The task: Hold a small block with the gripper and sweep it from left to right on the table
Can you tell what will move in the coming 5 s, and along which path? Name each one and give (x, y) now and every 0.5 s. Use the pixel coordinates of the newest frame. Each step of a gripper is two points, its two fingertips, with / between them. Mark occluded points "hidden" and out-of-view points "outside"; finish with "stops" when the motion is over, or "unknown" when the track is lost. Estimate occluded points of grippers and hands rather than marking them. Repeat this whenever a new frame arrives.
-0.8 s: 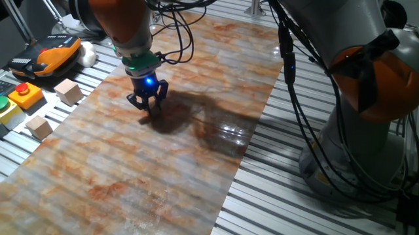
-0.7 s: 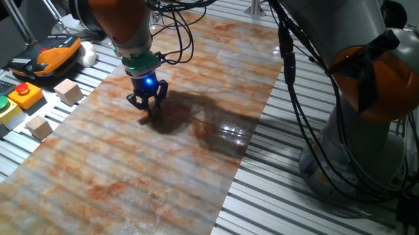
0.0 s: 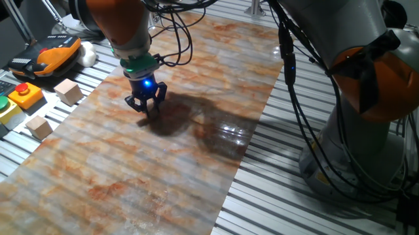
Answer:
small wooden block: (153, 112) (152, 114) (151, 117) (150, 119) (149, 120) (149, 122) (149, 124) stops
gripper: (148, 115)/(156, 111) (147, 117)/(155, 113) (146, 120)/(154, 116) (145, 123)/(153, 119) (145, 124)/(153, 120) (144, 126)/(152, 123) (143, 129)/(151, 126) (145, 129)/(154, 126) (140, 124)/(158, 119) (142, 112)/(163, 104) (158, 102)/(166, 96)

